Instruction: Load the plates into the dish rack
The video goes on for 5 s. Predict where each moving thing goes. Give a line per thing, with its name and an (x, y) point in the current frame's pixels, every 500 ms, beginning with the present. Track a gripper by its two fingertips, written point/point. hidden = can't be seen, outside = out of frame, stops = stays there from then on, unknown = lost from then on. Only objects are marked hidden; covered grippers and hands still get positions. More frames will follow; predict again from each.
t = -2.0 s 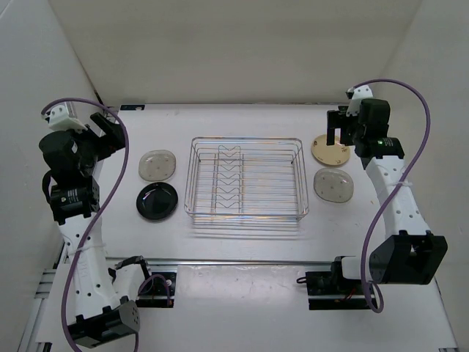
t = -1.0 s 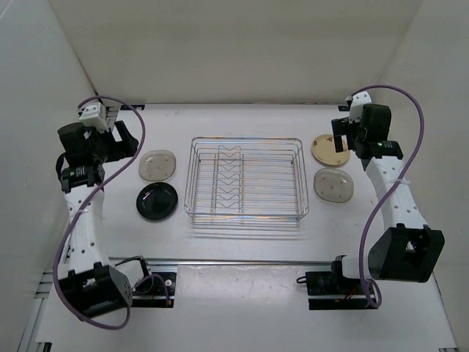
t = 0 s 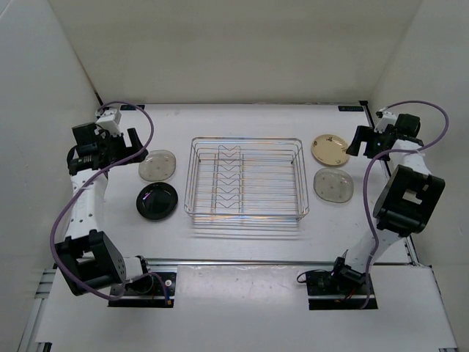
beige patterned plate: (331, 150) (331, 150) (331, 150) (331, 150) (331, 150) (331, 150) (329, 150) (340, 141) (352, 132) (336, 89) hidden
robot's right gripper: (347, 151)/(368, 154) (340, 146)/(357, 150) (338, 147)/(354, 151) (340, 147)/(354, 152) (343, 149)/(352, 152) (344, 151)/(349, 153) (346, 153)/(347, 153) (348, 153)/(348, 153) (371, 131)/(371, 131) (355, 77)/(355, 77) (302, 86)/(302, 86)

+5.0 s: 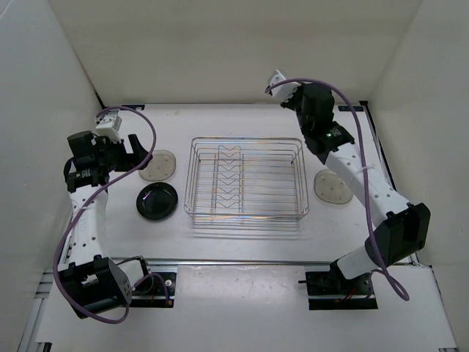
beige patterned plate: hidden hidden (241, 125) (229, 136) (227, 138) (228, 136) (229, 138) (229, 143) (229, 147) (229, 152) (227, 152)
robot's right gripper: (309, 84)/(309, 84) (273, 93)/(273, 93) (249, 109)/(249, 109) (234, 121)/(234, 121) (231, 123)/(231, 123) (233, 121)/(233, 121) (233, 122)/(233, 122) (233, 129)/(233, 129) (232, 135)/(232, 135) (231, 143)/(231, 143) (231, 137)/(231, 137)

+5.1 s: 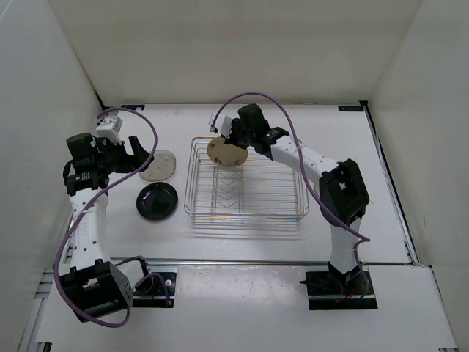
robot's left gripper: (131, 155)/(152, 156) (131, 155)/(152, 156) (131, 155)/(152, 156) (129, 156)/(150, 156) (114, 168)/(131, 162) (128, 176)/(141, 171) (136, 175)/(146, 171) (138, 174)/(148, 171) (139, 171)/(149, 169) (143, 170)/(147, 169) (145, 170)/(145, 170)
robot's right gripper: (232, 138)/(232, 138) (233, 140)/(233, 138) (234, 147)/(237, 134) (245, 118)/(251, 95) (328, 121)/(353, 103) (336, 140)/(363, 130) (331, 153)/(358, 145) (333, 156)/(359, 149) (334, 158)/(360, 151) stops

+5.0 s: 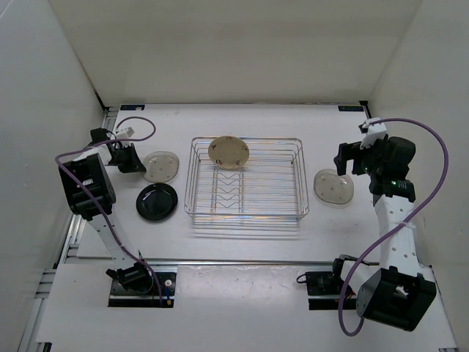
clear glass plate: (160, 167) (146, 140) (186, 101) (226, 114) hidden (228, 152) (228, 156) (228, 158) hidden (228, 166) (228, 167)
robot's left gripper: (145, 170)/(145, 170) (128, 140)/(128, 140) (167, 87)/(167, 87) (220, 99)/(220, 99) (225, 125)/(225, 125) (233, 132)/(233, 132) (232, 139)/(232, 139) (232, 142)/(232, 142) (232, 148)/(232, 148) (233, 156)/(233, 156) (233, 156)/(233, 156)
robot's right gripper: (336, 158)/(362, 152) (333, 163)/(358, 157) (330, 168)/(355, 161) (329, 169)/(353, 162) (327, 170)/(351, 163) (328, 170)/(352, 163) (328, 169)/(352, 163) (329, 169)/(353, 163) (330, 169)/(354, 163) (332, 169)/(357, 162) (334, 170)/(358, 164)

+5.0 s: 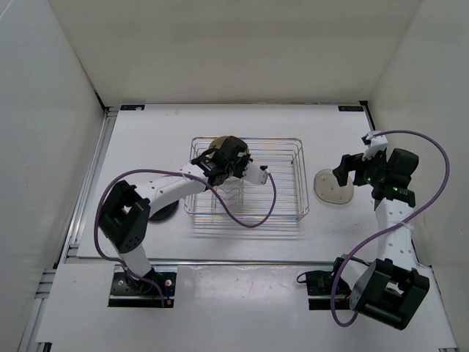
clear glass plate: (333, 186) (333, 186) (333, 186) (333, 186) (333, 186) (333, 186) (333, 186) (333, 186) (331, 187) (334, 188) (342, 181)
robot's left gripper: (233, 155)/(233, 156) (233, 146)/(230, 160) (160, 115)/(177, 137) (127, 173)/(150, 185) (125, 180)/(150, 186) (122, 179)/(148, 184) stops
robot's right gripper: (334, 170)/(358, 164) (336, 170)/(361, 165) (350, 182)/(375, 180) (349, 183)/(370, 185) (345, 191)/(362, 195) (350, 185)/(364, 188) (342, 184)/(354, 185) (344, 185)/(352, 186) (344, 188)/(349, 189) (348, 191)/(348, 191) (362, 180)/(362, 180)

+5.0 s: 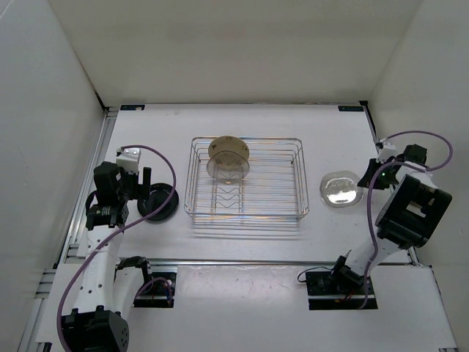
clear glass plate: (341, 189) (349, 95) (265, 96) (242, 125) (230, 148) (224, 154) (227, 158) (228, 161) (227, 163) (227, 167) (228, 170)
robot's right gripper: (359, 184)/(359, 184) (367, 79)/(367, 79) (281, 78)/(281, 78) (249, 106)/(249, 106) (230, 133)/(230, 133) (225, 134)/(225, 134) (232, 136)/(232, 136) (233, 139)/(233, 139) (232, 146)/(232, 146) (228, 152)/(228, 152) (225, 159)/(225, 159)

